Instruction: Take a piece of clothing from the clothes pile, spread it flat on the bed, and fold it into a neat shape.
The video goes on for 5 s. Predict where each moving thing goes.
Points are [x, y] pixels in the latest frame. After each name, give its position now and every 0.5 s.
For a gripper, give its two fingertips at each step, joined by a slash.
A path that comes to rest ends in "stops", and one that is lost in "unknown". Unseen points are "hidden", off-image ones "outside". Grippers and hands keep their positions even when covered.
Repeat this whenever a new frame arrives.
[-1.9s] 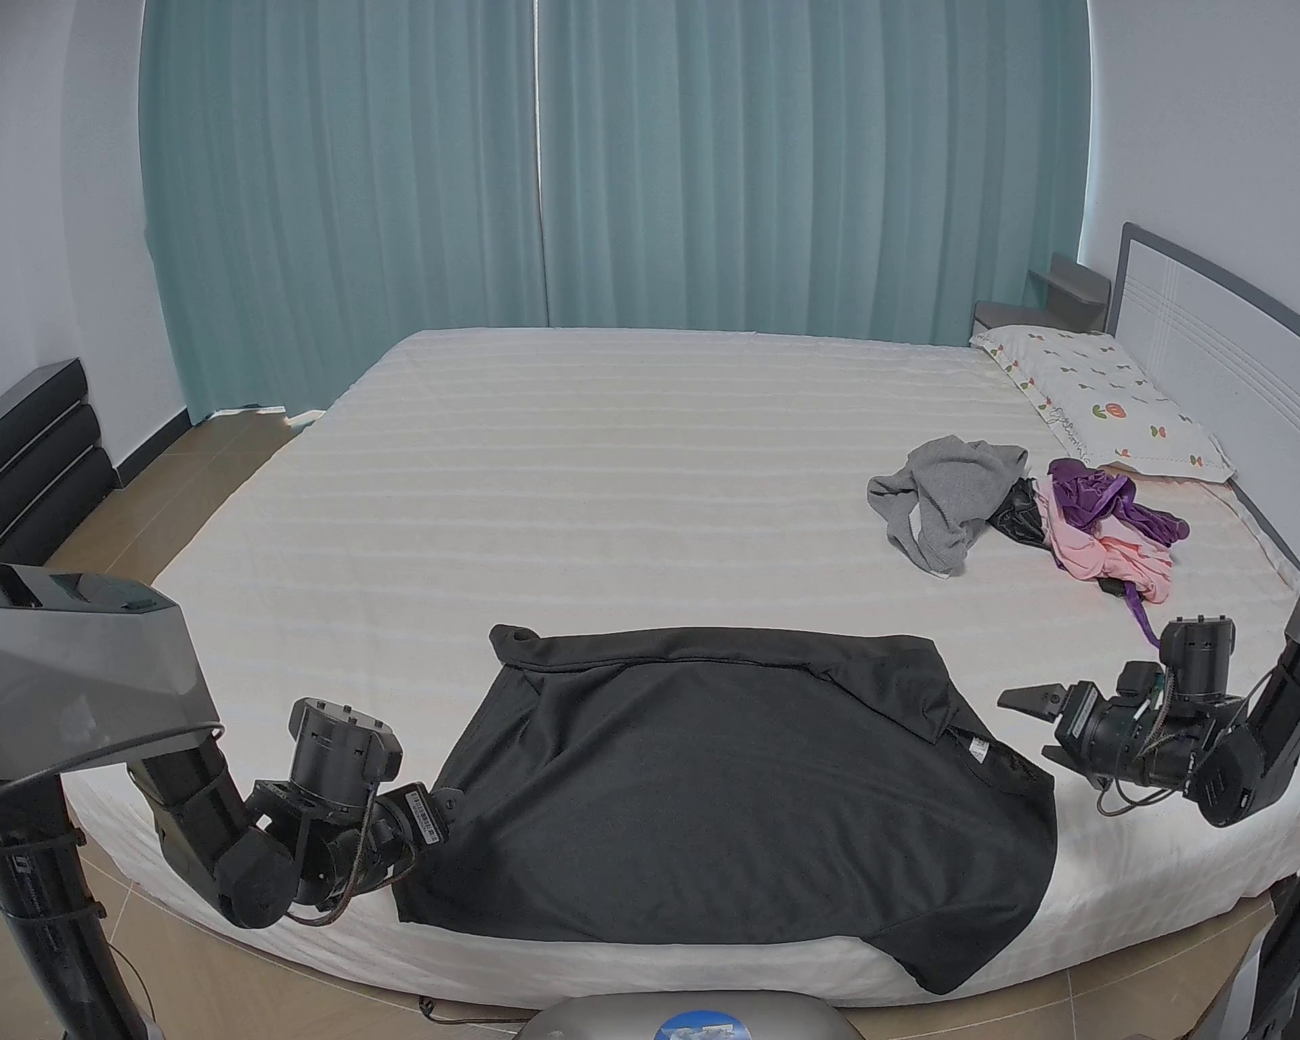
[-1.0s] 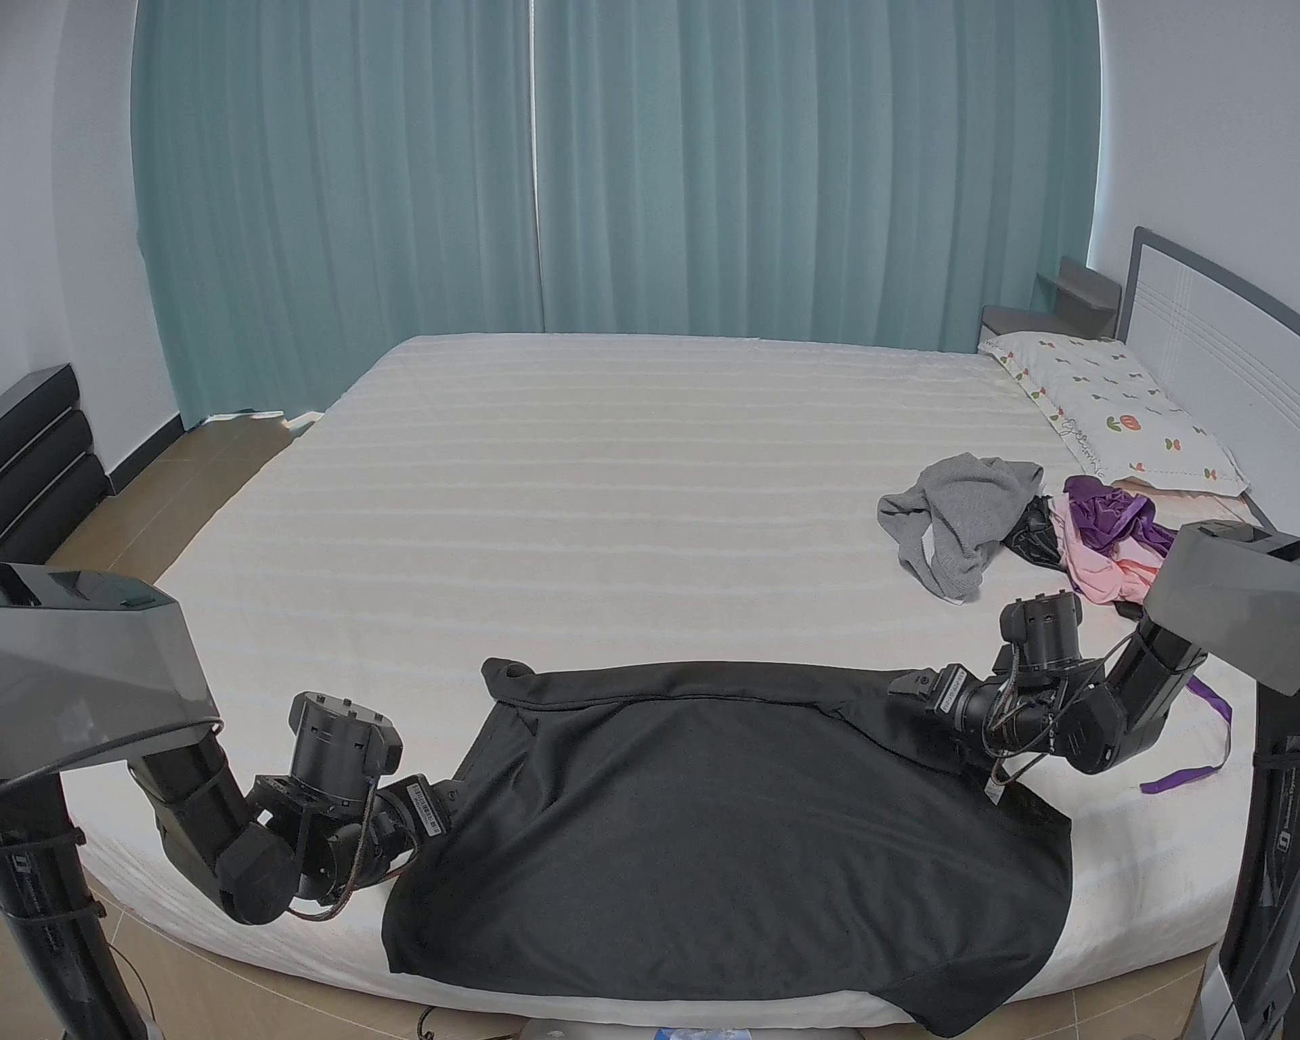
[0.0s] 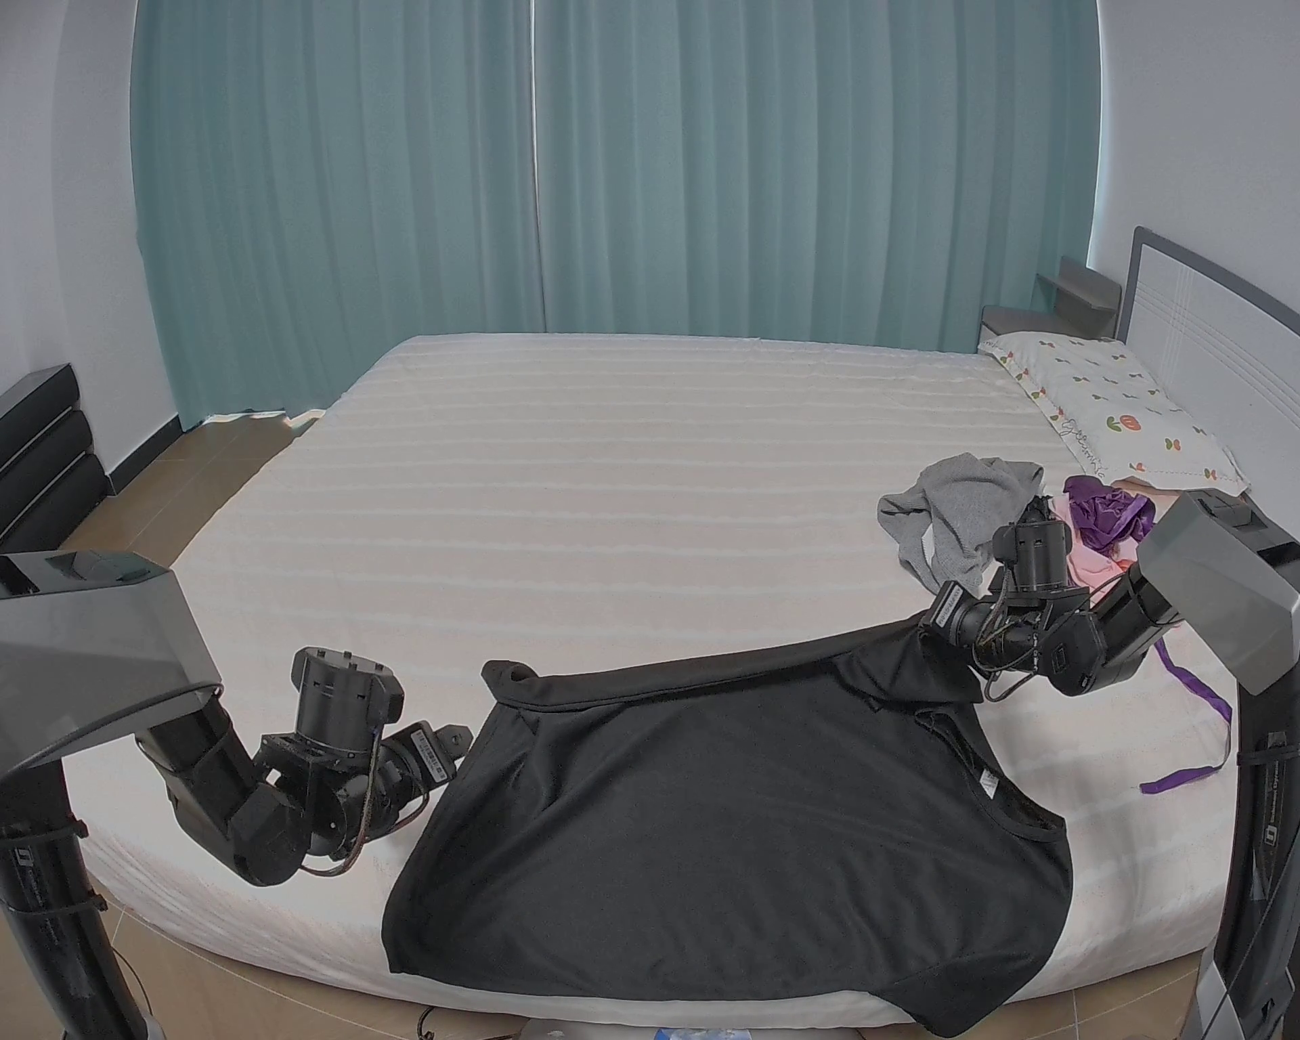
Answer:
black T-shirt: [741, 825] [741, 826] [740, 826] [734, 824] [729, 819] stops
robot's left gripper: [380, 778]/[462, 737] [416, 697]/[493, 650] [456, 694]/[529, 652] [485, 667]/[490, 664] [460, 620]/[465, 618] [449, 599]/[453, 597] [441, 611]/[445, 608] [408, 648]/[470, 606] [382, 702]/[435, 641] [384, 715]/[426, 639] [384, 717]/[426, 640]
robot's right gripper: [925, 626]/[930, 631] [910, 581]/[948, 615] [907, 583]/[959, 630] [909, 601]/[961, 647] [917, 635]/[936, 650] [934, 572]/[937, 574] [924, 558]/[929, 562] [901, 580]/[952, 622] [886, 614]/[941, 659] [839, 677]/[899, 719] [922, 643]/[976, 688]

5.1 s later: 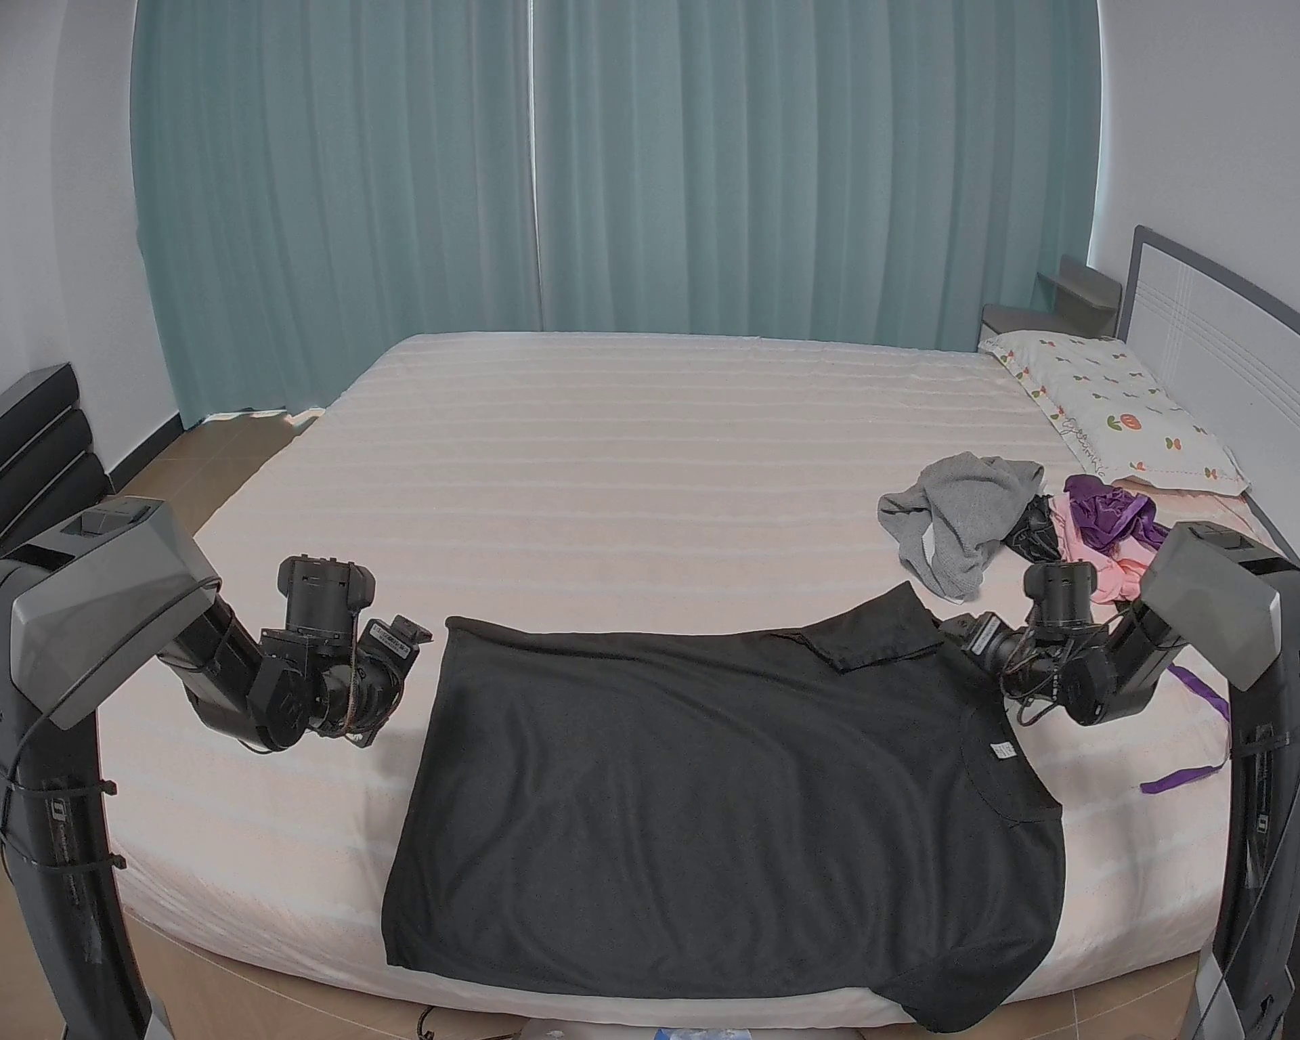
robot's left gripper: [384, 717]/[426, 640] [387, 723]/[429, 647] [395, 728]/[438, 653] [398, 734]/[441, 660] [399, 736]/[442, 662] stops
robot's right gripper: [947, 631]/[998, 677] [966, 625]/[1014, 669] [888, 596]/[939, 645] [849, 595]/[896, 652] [846, 591]/[893, 646] [868, 487]/[901, 548] [850, 571]/[897, 623] [811, 561]/[861, 608] [820, 499]/[867, 549] [809, 584]/[860, 633] [812, 608]/[865, 654]

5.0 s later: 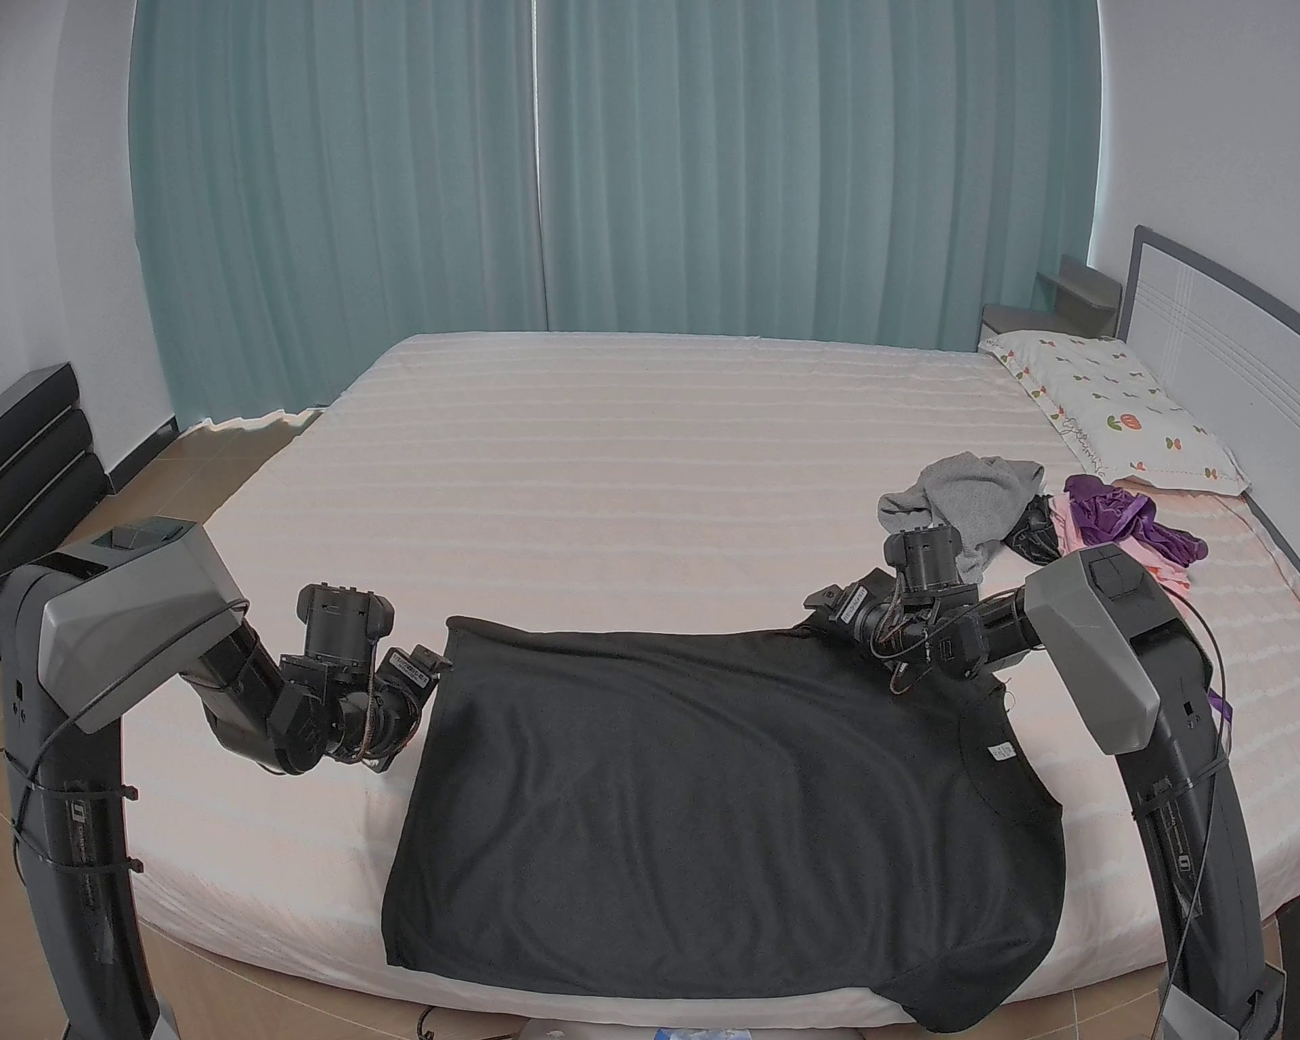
black T-shirt: [725, 806] [725, 804] [725, 804] [725, 804] [725, 804] [725, 804] [725, 804] [728, 775] stops
robot's left gripper: [403, 743]/[448, 670] [403, 743]/[448, 670] [404, 736]/[448, 662] [409, 661]/[463, 596] [433, 639]/[487, 583] [452, 648]/[478, 622] [457, 641]/[460, 638] [440, 597]/[443, 594] [438, 588]/[441, 585] [417, 640]/[461, 594] [381, 694]/[436, 632]
robot's right gripper: [812, 608]/[865, 654] [799, 546]/[847, 594] [838, 496]/[890, 537] [900, 536]/[951, 580] [911, 560]/[961, 604] [905, 581]/[956, 620] [921, 606]/[936, 617] [968, 558]/[971, 560] [955, 553]/[958, 556] [930, 568]/[978, 607] [953, 620]/[1001, 668]

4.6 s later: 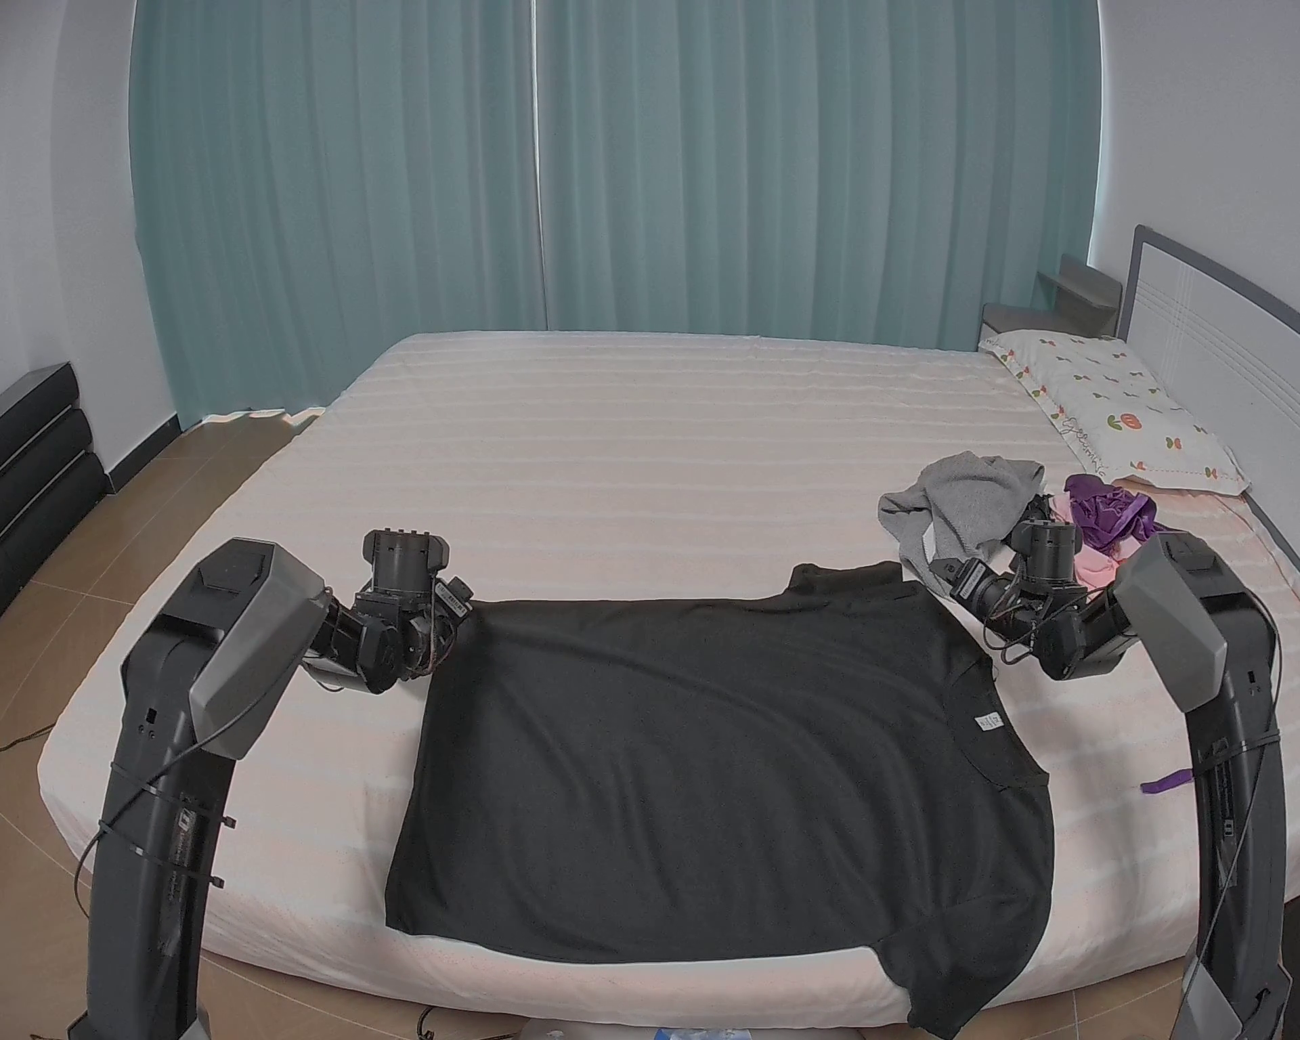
black T-shirt: [727, 776] [726, 775] [725, 774] [725, 741] [717, 737] [705, 739] stops
robot's left gripper: [409, 650]/[461, 595] [371, 713]/[428, 650] [350, 820]/[412, 753] [366, 856]/[427, 787] [369, 870]/[434, 805] [360, 860]/[425, 803] [384, 858]/[397, 847] [374, 858]/[377, 855] stops
robot's right gripper: [936, 570]/[984, 612] [959, 638]/[1007, 686] [996, 742]/[1049, 780] [1007, 764]/[1059, 799] [988, 778]/[1042, 810] [974, 783]/[1029, 813] [969, 781]/[1025, 812] [967, 796]/[1023, 827] [968, 806]/[1011, 831] [1005, 787]/[1008, 789] [1003, 757]/[1006, 759]

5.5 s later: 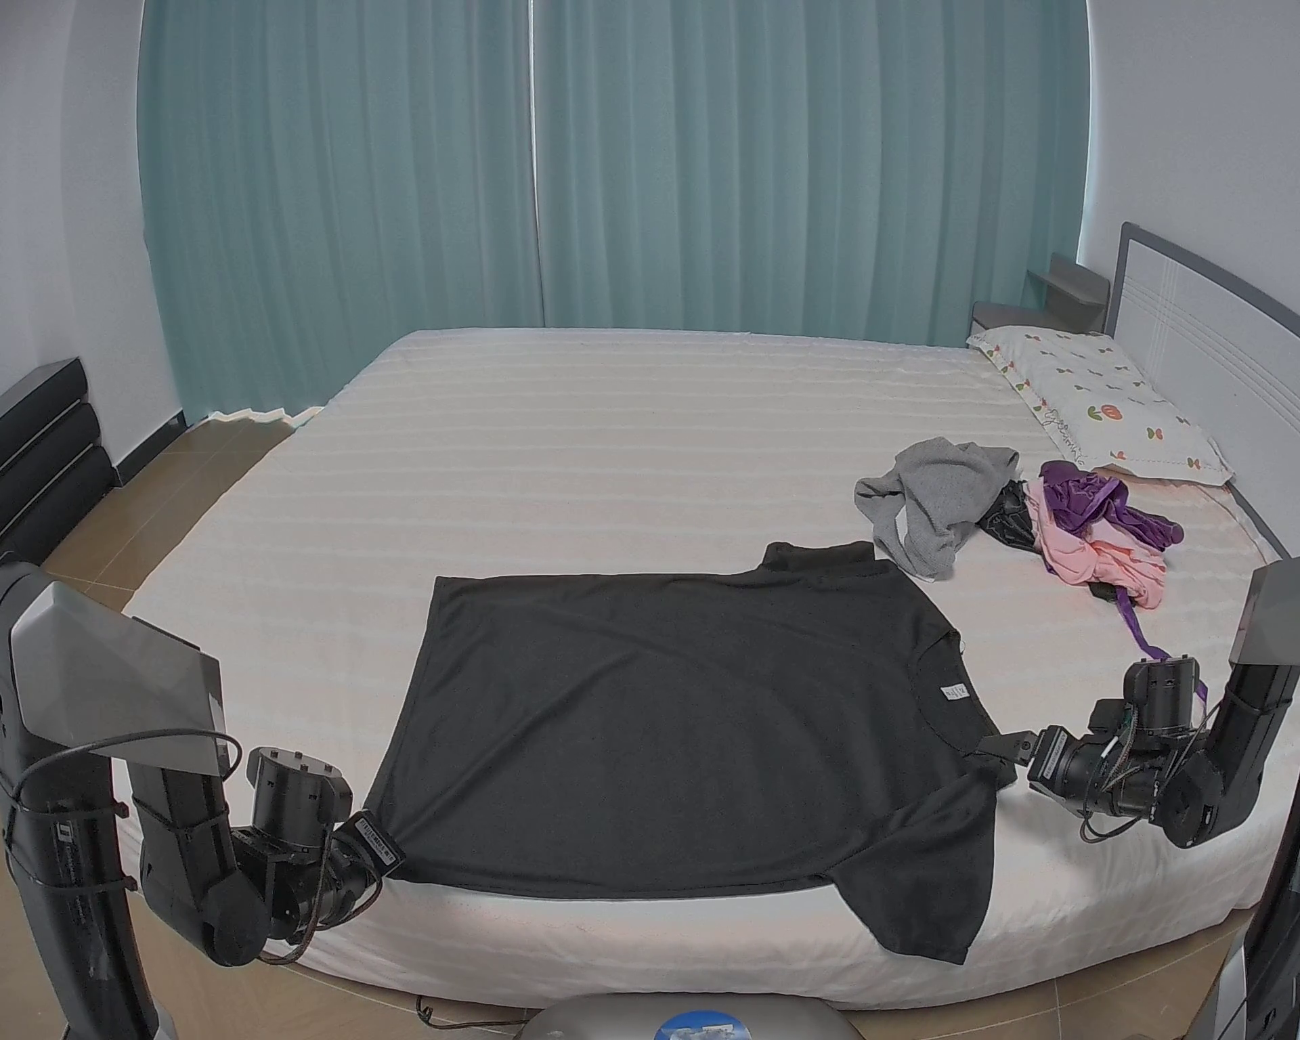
robot's left gripper: [376, 852]/[380, 849] [375, 884]/[442, 837] [363, 875]/[437, 853] [395, 880]/[400, 878] [386, 872]/[391, 871] stops
robot's right gripper: [983, 747]/[1033, 784] [986, 751]/[1036, 788] [983, 753]/[1033, 790] [977, 779]/[1026, 814] [954, 797]/[1005, 830] [968, 801]/[971, 803] [972, 767]/[978, 771] [951, 787]/[1004, 806] [931, 812]/[983, 828] [959, 832]/[963, 833] [992, 863]/[995, 864]

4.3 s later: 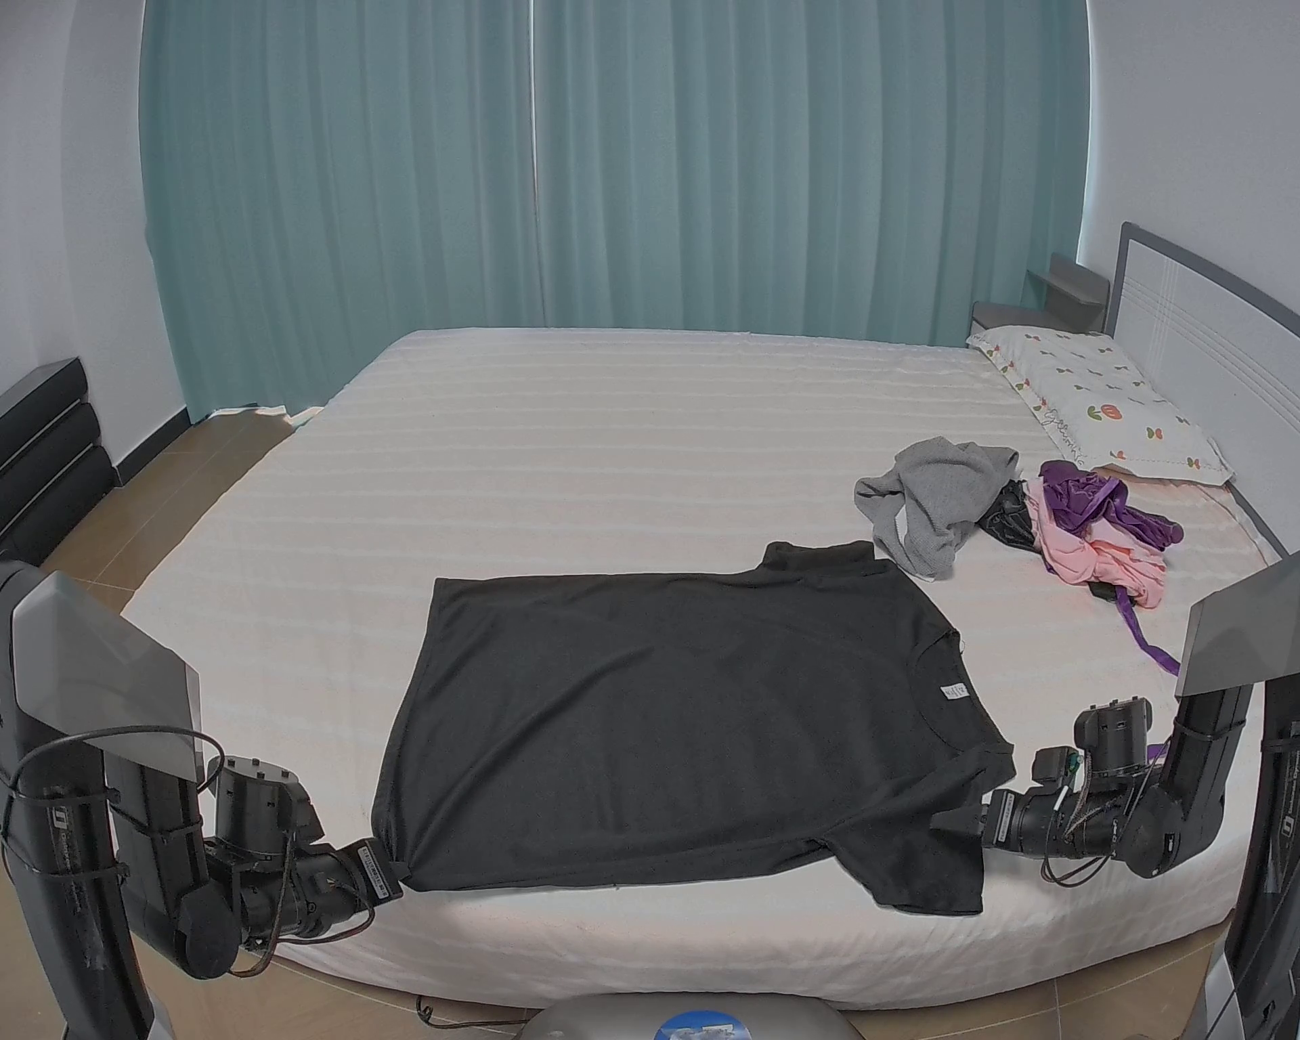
black T-shirt: [691, 725] [696, 732] [701, 739] [707, 745] [708, 761] [709, 776] [710, 782] [710, 788] [711, 786] [711, 760] [711, 758]
robot's left gripper: [401, 873]/[405, 871] [397, 869]/[402, 867] [391, 873]/[396, 871] [385, 883]/[390, 882] [376, 903]/[381, 902] [360, 917]/[366, 916] [344, 931]/[350, 931] [334, 954]/[340, 954] [350, 888]/[355, 888] [350, 829]/[355, 827] [336, 847]/[342, 845]
robot's right gripper: [934, 820]/[970, 831] [985, 842]/[988, 843] [1006, 879]/[1009, 880] [1016, 920]/[1019, 921] [1028, 931]/[1031, 931] [1036, 949]/[1039, 950] [1050, 964]/[1053, 964] [1060, 963]/[1063, 963] [1064, 902]/[1067, 902] [1051, 829]/[1054, 830] [1056, 827]/[1059, 827]

